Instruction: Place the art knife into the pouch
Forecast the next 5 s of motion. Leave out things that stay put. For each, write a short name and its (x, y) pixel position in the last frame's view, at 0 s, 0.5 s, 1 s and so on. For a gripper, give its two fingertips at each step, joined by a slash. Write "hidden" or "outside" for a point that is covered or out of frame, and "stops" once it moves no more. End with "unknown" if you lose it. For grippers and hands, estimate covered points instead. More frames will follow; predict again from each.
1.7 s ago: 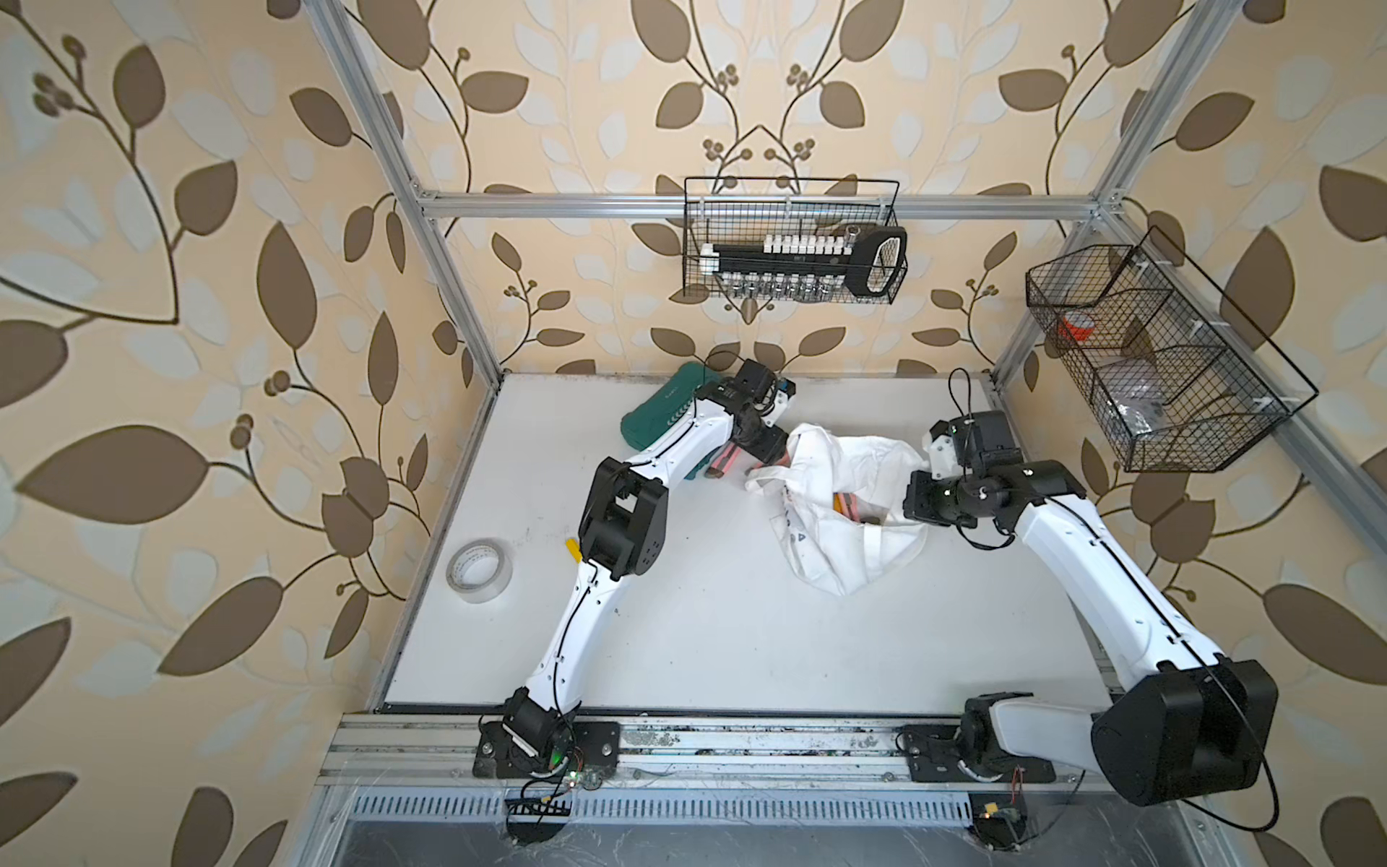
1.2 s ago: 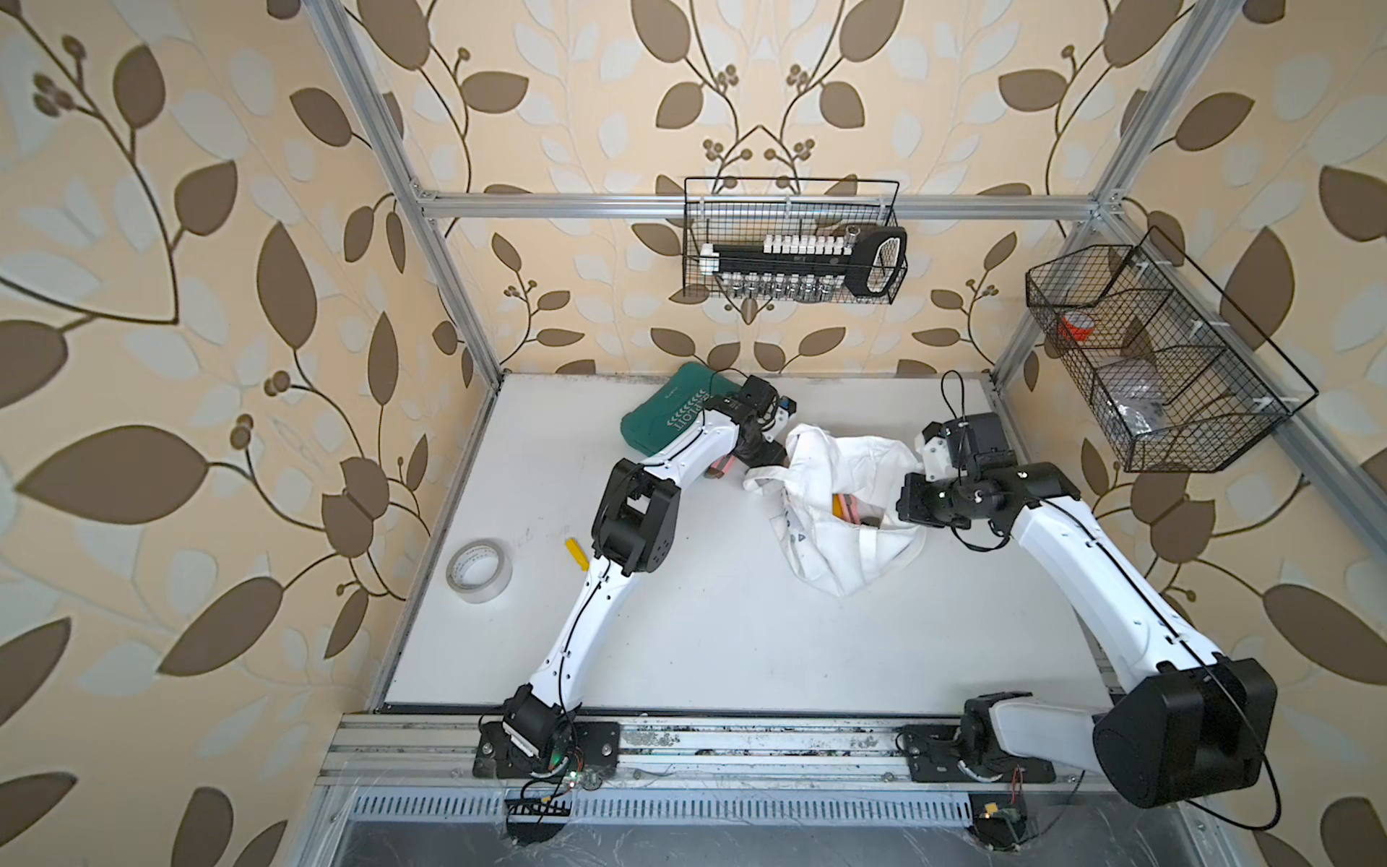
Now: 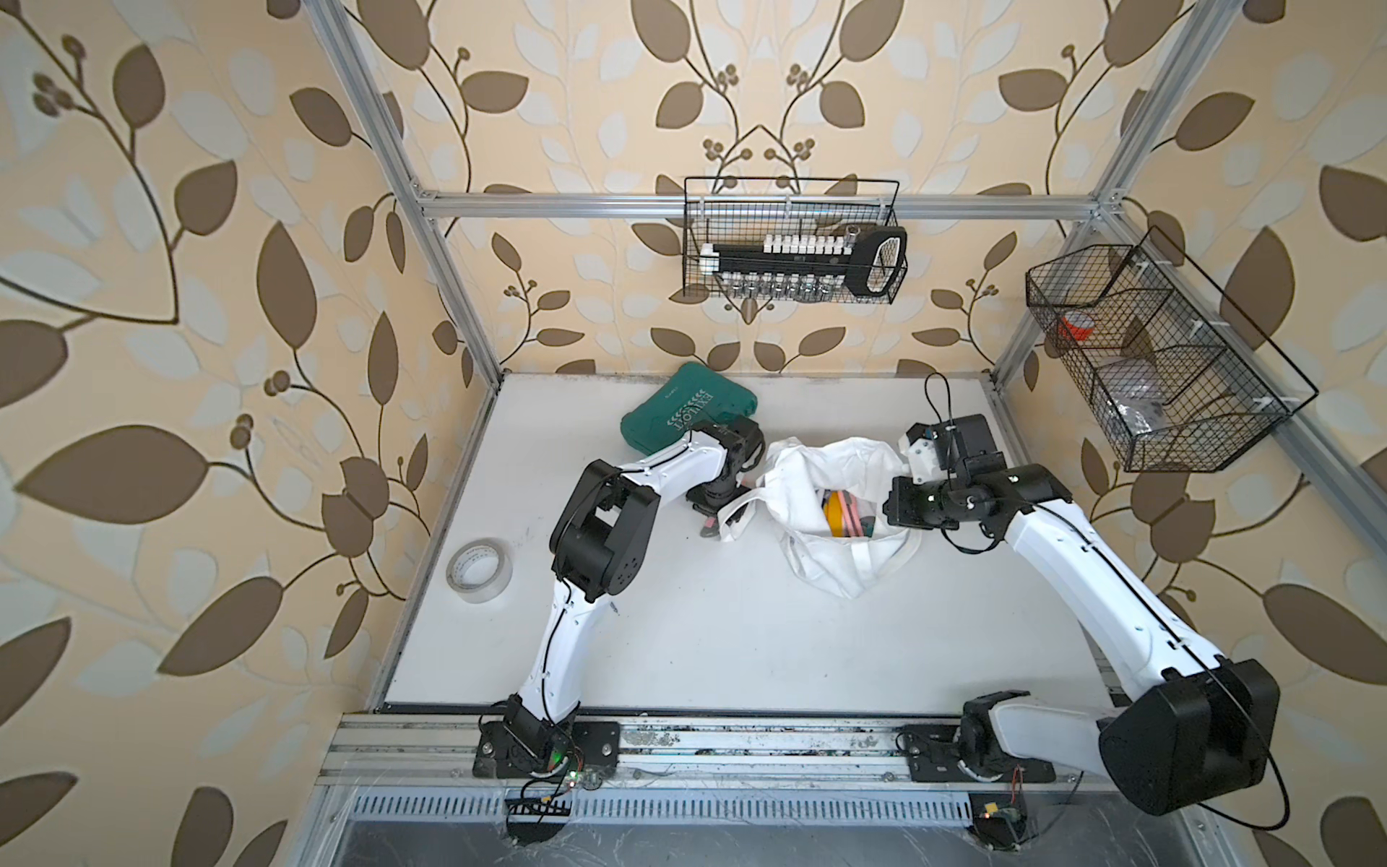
pink art knife with grey tip: (724, 507) (718, 514) (713, 517) (707, 518) (701, 520) (700, 521) (700, 522) (700, 522) (700, 522) (698, 515) (730, 479)
robot's left gripper: (714, 516)/(728, 523) (715, 505)/(741, 516) (724, 498)/(744, 507) (725, 503)/(737, 508) (718, 499)/(727, 503) (697, 471)/(722, 481) (690, 487)/(718, 496) (691, 501)/(717, 508) (699, 508)/(712, 510) (692, 500)/(705, 503) (731, 451)/(745, 455)

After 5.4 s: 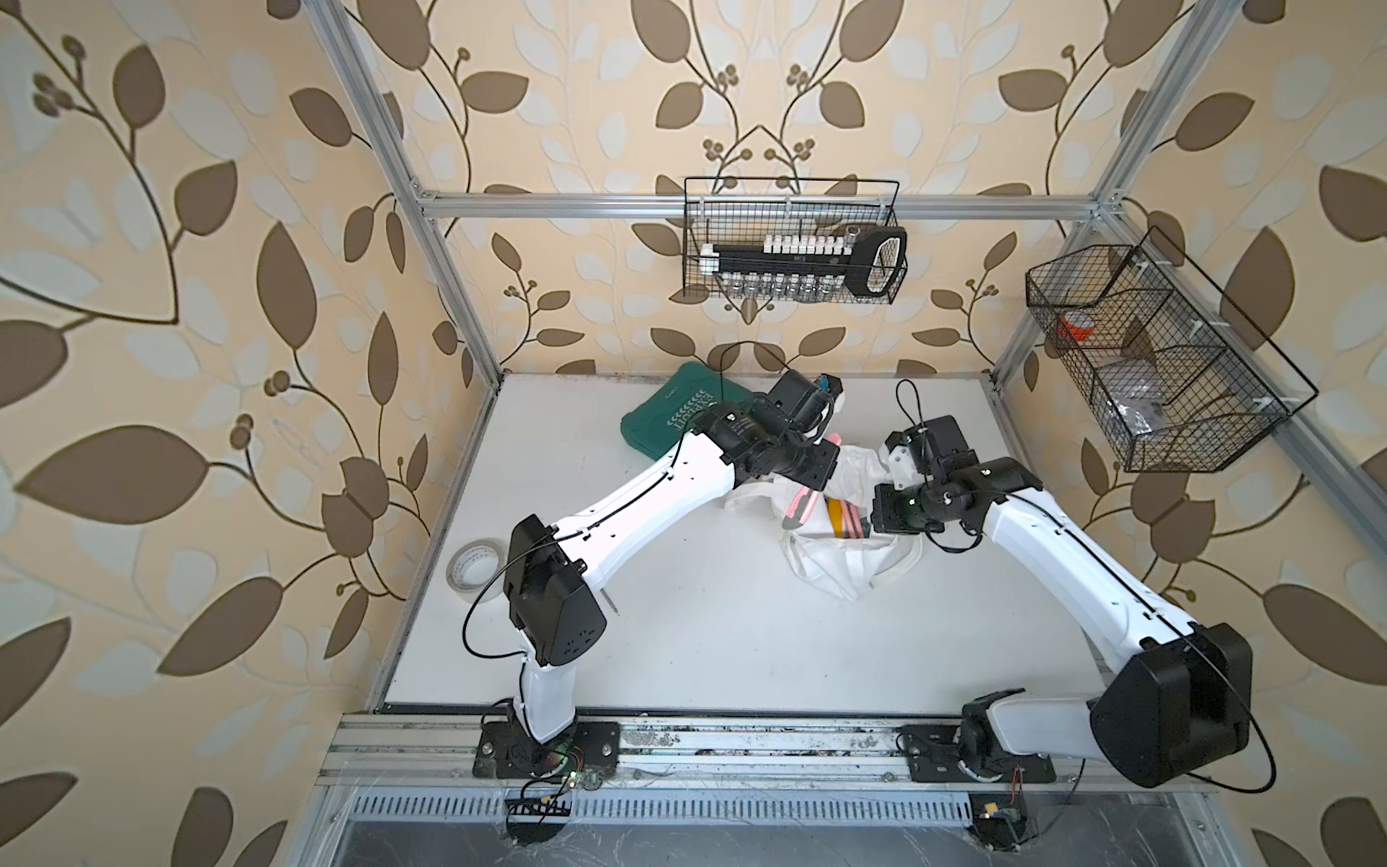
pink art knife with grey tip: (815, 486) (858, 488) (859, 517) (860, 521) (860, 522) (860, 522) (859, 522) (857, 522) stops
pink art knife with brown tip: hidden hidden hidden (730, 451) (730, 451) (730, 451) (730, 452) (730, 456) (725, 468) (716, 489) (713, 507)
robot's left gripper: (815, 460)/(830, 466) (861, 460)/(880, 470) (776, 413)/(812, 428) (726, 436)/(757, 448) (725, 435)/(756, 447) (728, 437)/(758, 449) (728, 447)/(758, 458) (728, 448)/(754, 457) (718, 471)/(735, 475) (693, 520)/(712, 526) (697, 510)/(729, 519)

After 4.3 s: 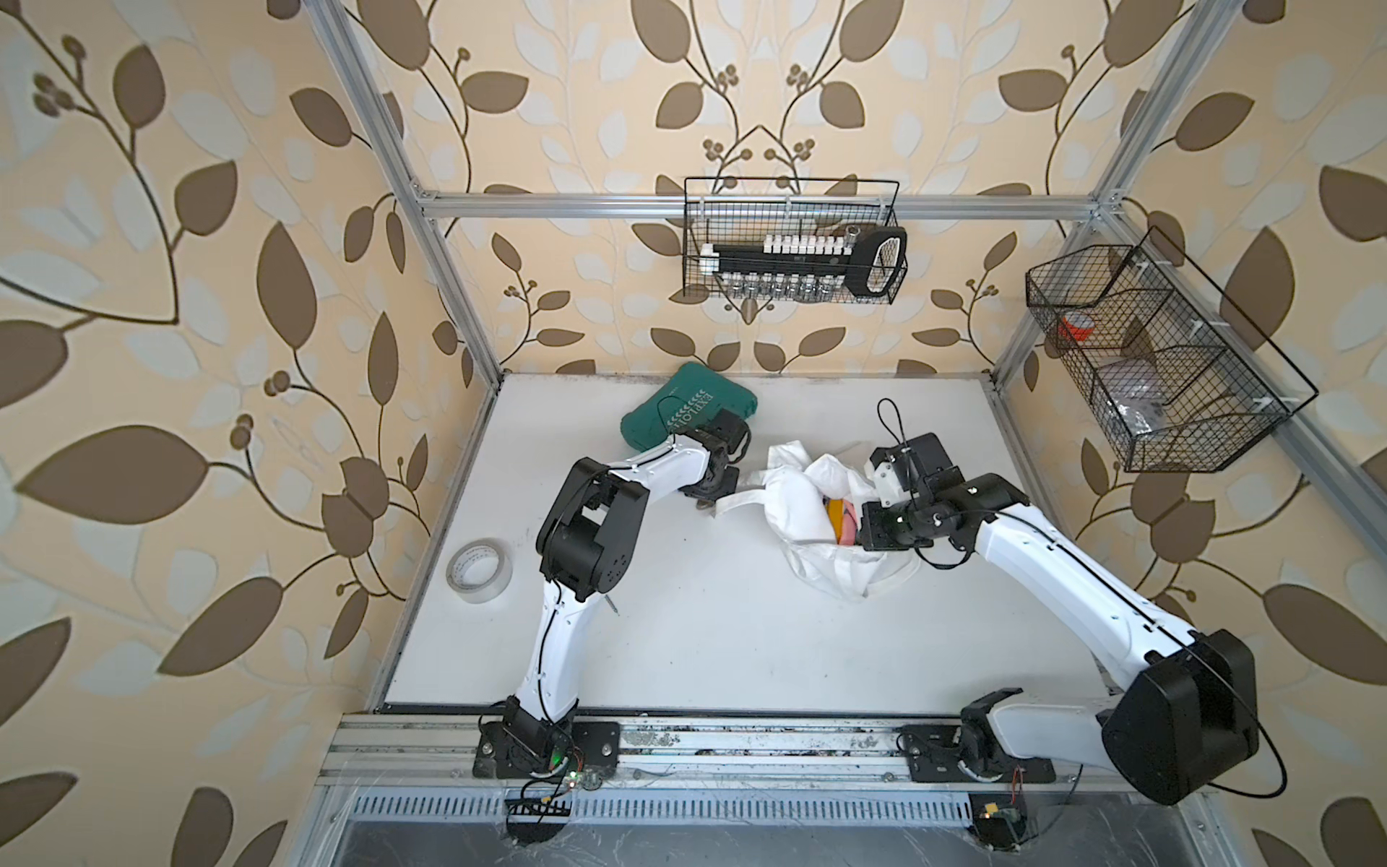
pink art knife with brown tip: (717, 481) (714, 500) (712, 519) (709, 538) (707, 538) (704, 538) (706, 538) (709, 540) (707, 542) (702, 516) (725, 494)
robot's left gripper: (704, 491)/(720, 495) (688, 530)/(721, 541) (699, 515)/(730, 525) (711, 517)/(725, 521) (707, 505)/(717, 508) (696, 500)/(724, 507) (700, 519)/(725, 525) (707, 523)/(723, 526) (706, 526)/(720, 528) (695, 499)/(709, 503) (725, 465)/(742, 470)

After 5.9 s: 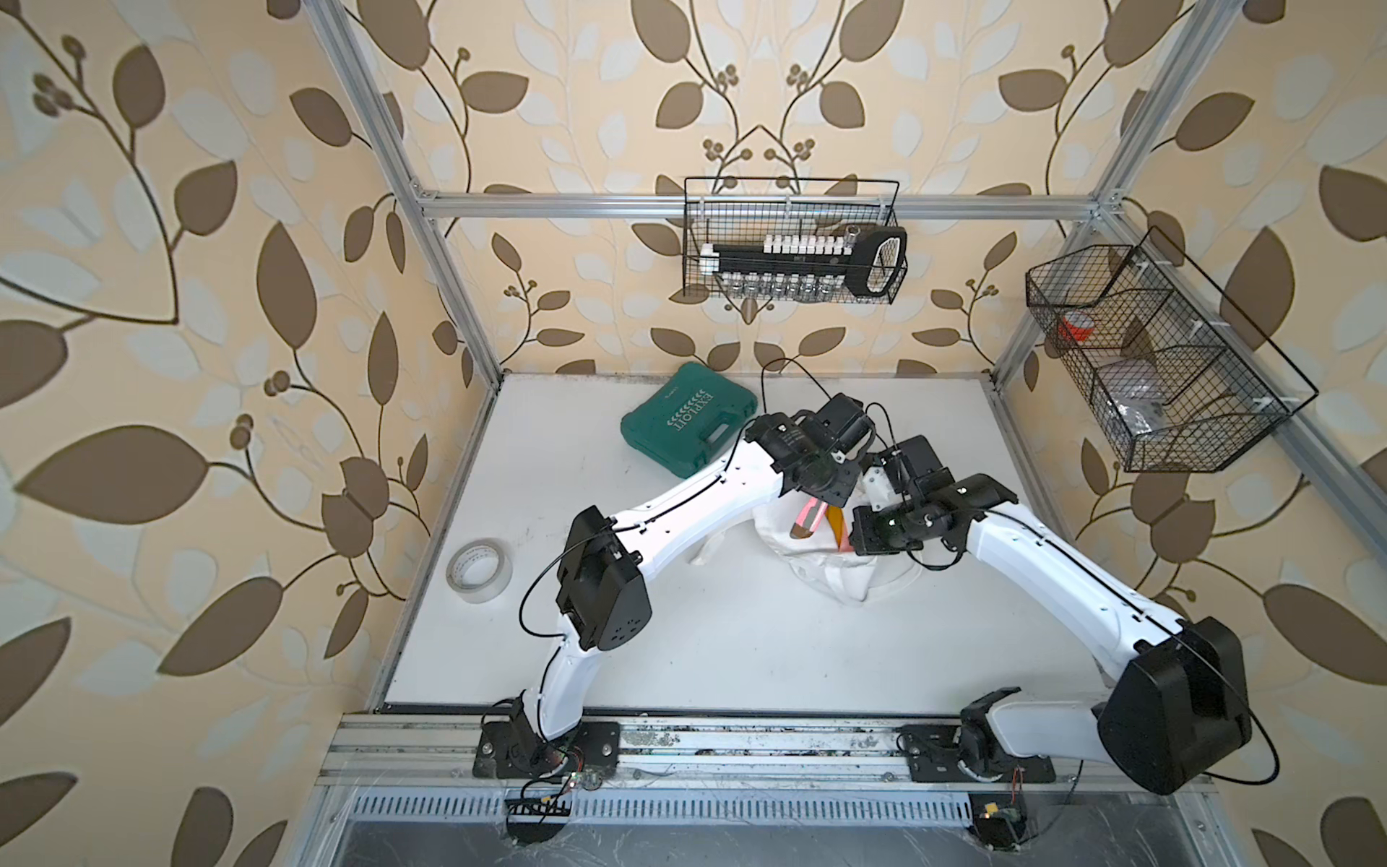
white cloth tote pouch: (826, 525) (836, 532) (836, 535) (836, 535) (836, 535) (836, 536) (832, 538) (831, 532) (818, 513) (790, 499) (777, 501)
robot's left gripper: (822, 476)/(839, 484) (831, 488)/(847, 495) (798, 481)/(842, 503) (756, 499)/(802, 517) (767, 515)/(808, 516) (797, 538)/(799, 538) (782, 555)/(783, 555) (781, 556)/(783, 557) (754, 498)/(755, 498) (707, 463)/(708, 463) (687, 487)/(688, 487)
robot's right gripper: (850, 541)/(851, 541) (846, 545)/(847, 546) (840, 542)/(842, 542) (841, 541)/(842, 541) (841, 541)/(842, 541) (842, 539)/(843, 540) (848, 498)/(887, 495) (840, 492)/(864, 490) (882, 442)/(884, 442) (885, 460)/(886, 460) (839, 462)/(873, 461)

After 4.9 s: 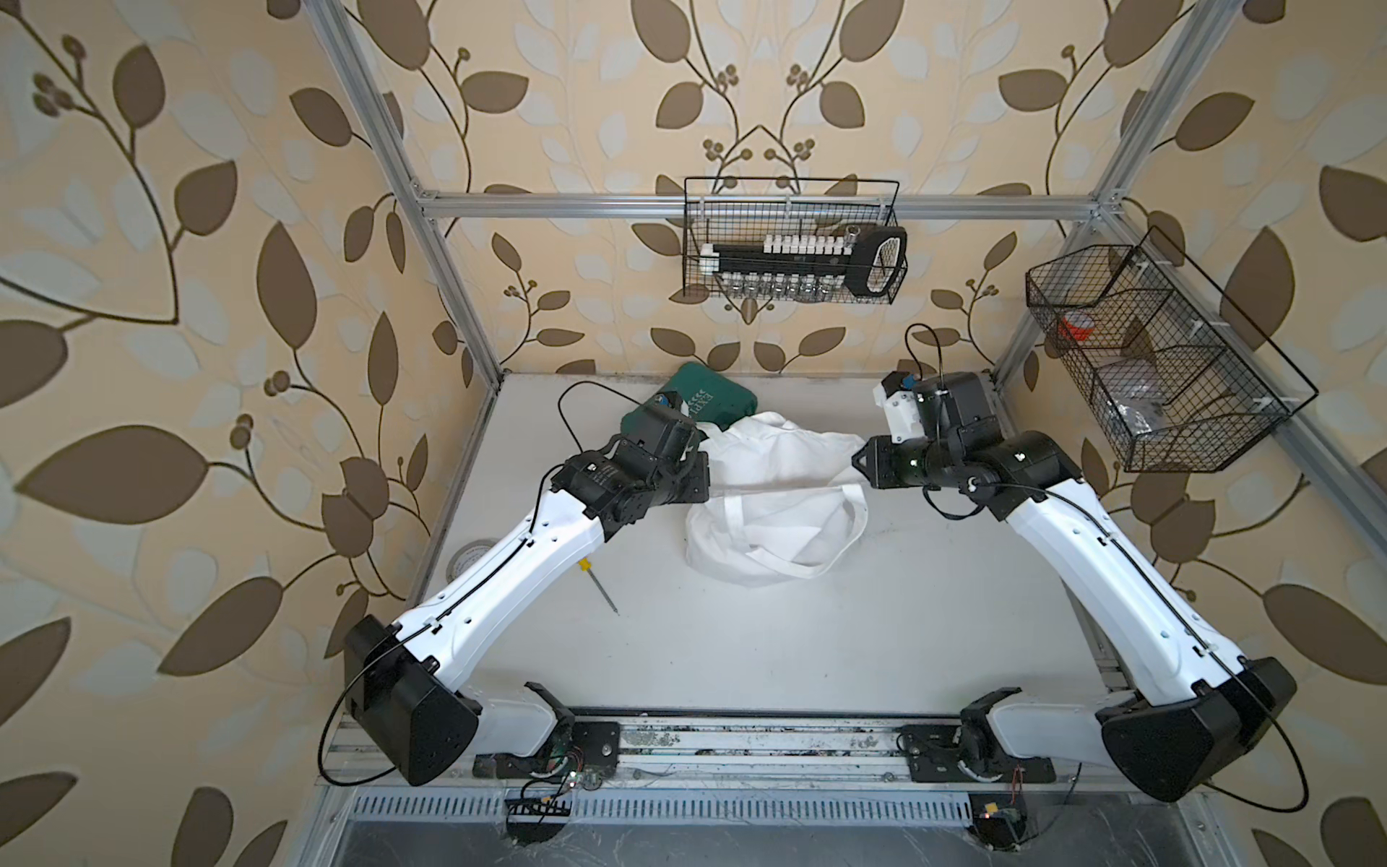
white cloth tote pouch: (778, 499) (774, 509) (772, 512) (771, 520) (770, 530) (775, 530) (801, 495) (811, 493) stops
robot's left gripper: (693, 472)/(694, 472) (675, 529)/(676, 529) (674, 537)/(675, 537) (678, 546)/(679, 546) (678, 552)/(679, 552) (674, 556)/(676, 556) (681, 506)/(682, 506) (662, 478)/(694, 472) (640, 448)/(681, 441) (677, 428)/(712, 434) (650, 424)/(680, 432)
robot's right gripper: (854, 461)/(864, 460) (839, 450)/(877, 445) (854, 442)/(892, 430) (800, 460)/(821, 431) (734, 505)/(744, 464) (735, 502)/(735, 501) (846, 426)/(847, 425) (873, 447)/(874, 446) (859, 447)/(860, 446) (853, 449)/(854, 448) (876, 438)/(877, 437)

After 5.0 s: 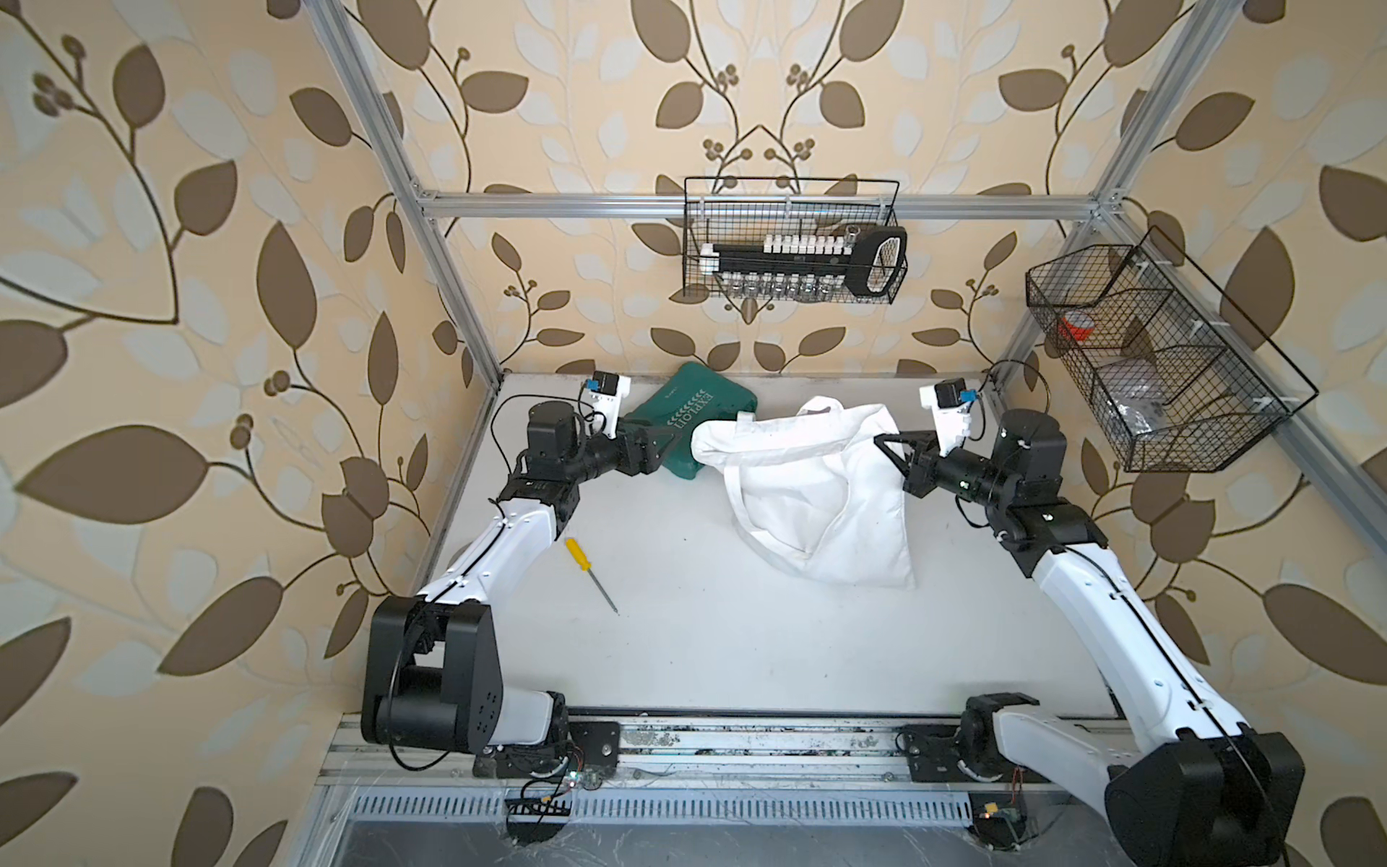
white cloth tote pouch: (815, 490) (815, 490) (817, 490) (819, 490) (821, 488) (810, 481) (792, 495) (778, 492) stops
robot's left gripper: (650, 424)/(680, 432) (660, 448)/(685, 458) (689, 455)/(712, 471) (709, 446)/(722, 457) (724, 439)/(725, 440) (734, 455)/(735, 456) (714, 436)/(715, 437) (663, 396)/(707, 405) (568, 469)/(617, 469) (560, 508)/(610, 505) (557, 514)/(608, 510)
robot's right gripper: (876, 438)/(877, 437) (875, 439)/(876, 438) (875, 438)/(876, 437) (874, 438)/(875, 438) (873, 438)/(873, 438) (878, 409)/(879, 408) (862, 424)/(863, 423) (846, 419)/(893, 410) (889, 462)/(939, 464) (900, 486)/(951, 491) (902, 497)/(954, 501)

